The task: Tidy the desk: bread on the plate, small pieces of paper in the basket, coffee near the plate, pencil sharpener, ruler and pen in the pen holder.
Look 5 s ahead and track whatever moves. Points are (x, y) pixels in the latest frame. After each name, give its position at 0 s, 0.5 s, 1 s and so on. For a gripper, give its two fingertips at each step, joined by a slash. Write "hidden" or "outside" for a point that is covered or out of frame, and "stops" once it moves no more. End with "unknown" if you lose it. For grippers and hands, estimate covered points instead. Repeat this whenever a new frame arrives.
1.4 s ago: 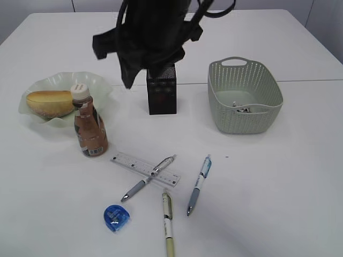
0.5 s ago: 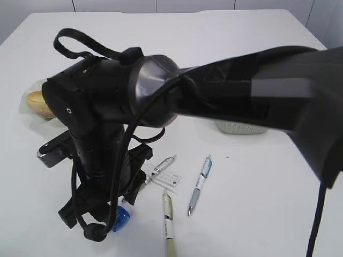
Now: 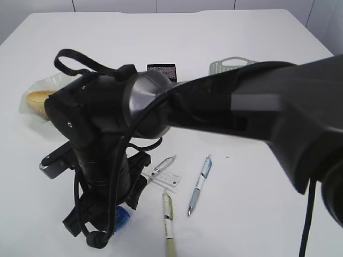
blue pencil sharpener: (116, 218) (116, 218) (116, 218) (116, 218) (116, 220) (117, 221) (117, 221) (117, 216) (143, 160) (186, 80) (186, 58)
robot's right gripper: (108, 230)/(128, 208) (101, 229)/(123, 205) (102, 227)/(124, 204) (104, 231)/(125, 208) (103, 228)/(120, 210) (105, 227)/(120, 211) (106, 230)/(122, 213) (109, 230)/(123, 215) (123, 168)/(138, 156) (180, 80)/(194, 79) (182, 47)/(192, 55)

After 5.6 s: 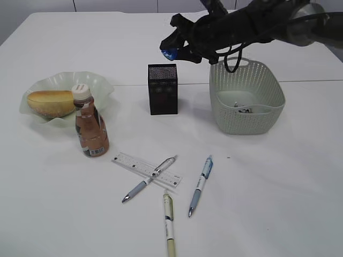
blue pencil sharpener: (170, 54) (170, 59) (169, 67) hidden hidden hidden hidden hidden hidden hidden hidden
robot's right gripper: (165, 46)/(174, 54) (165, 56)/(174, 63) (163, 62)/(173, 69) (159, 56)/(170, 66) (174, 41)/(189, 47) (169, 48)/(189, 48) (135, 93)/(156, 87) (147, 142)/(166, 132) (147, 162)/(163, 149) (140, 165)/(154, 151) (133, 164)/(147, 150)

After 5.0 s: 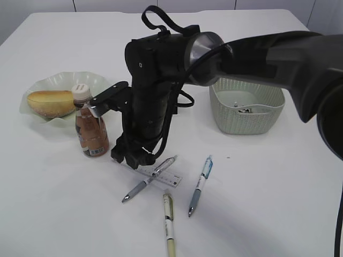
clear plastic ruler: (146, 169) (146, 169) (146, 169) (147, 170) (147, 171) (147, 171) (149, 151) (170, 94) (184, 49) (181, 30) (174, 28)
robot's right gripper: (133, 164)/(147, 150) (131, 166)/(144, 153) (135, 172)/(148, 158) (137, 174)/(150, 160) (139, 178)/(151, 164) (141, 175)/(149, 166) (136, 160)/(146, 152) (163, 99)/(173, 94) (189, 24)/(200, 25) (175, 25)/(183, 25) (170, 23)/(177, 21)

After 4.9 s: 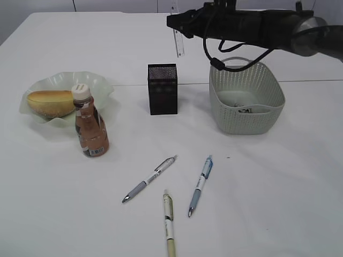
clear plastic ruler: (177, 26) (160, 36) (151, 41) (153, 65) (154, 80) stops
robot's right gripper: (170, 21)/(178, 19) (156, 34)/(163, 32) (148, 44)/(156, 41) (147, 45)/(157, 40) (148, 41)/(158, 39) (158, 23)/(171, 24) (160, 60)/(178, 58) (156, 80)/(176, 77) (184, 147)/(205, 144) (196, 165)/(217, 165) (198, 169)/(218, 172)

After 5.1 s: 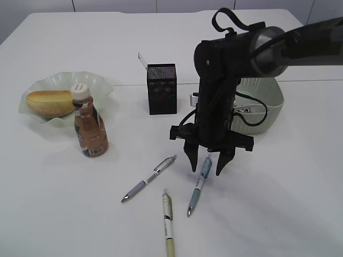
blue and white pen: (199, 185) (199, 185) (199, 185) (199, 185) (199, 185) (197, 173) (181, 110) (172, 50) (170, 37) (170, 43) (171, 50)
robot's right gripper: (197, 169)/(216, 172) (194, 171)/(213, 175) (193, 172)/(211, 176) (193, 171)/(209, 175) (197, 173)/(205, 175) (197, 166)/(202, 167) (177, 87)/(182, 88) (175, 25)/(180, 26) (172, 24)/(176, 25) (170, 31)/(174, 32) (173, 41)/(178, 41)

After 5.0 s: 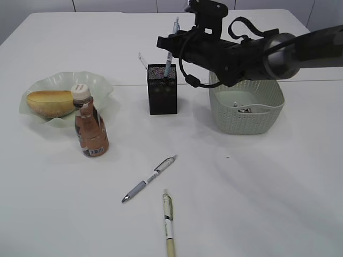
blue and white pen: (171, 50) (169, 63) (168, 76) (167, 84) (167, 84) hidden hidden hidden hidden (167, 84) (167, 84)
robot's right gripper: (173, 41)/(178, 41) (169, 42)/(181, 44) (185, 54)/(199, 56) (180, 96)/(197, 98) (159, 130)/(176, 138) (151, 157)/(167, 166) (153, 164)/(168, 174) (157, 161)/(172, 171) (157, 160)/(172, 170) (158, 159)/(173, 169) (160, 163)/(172, 171)

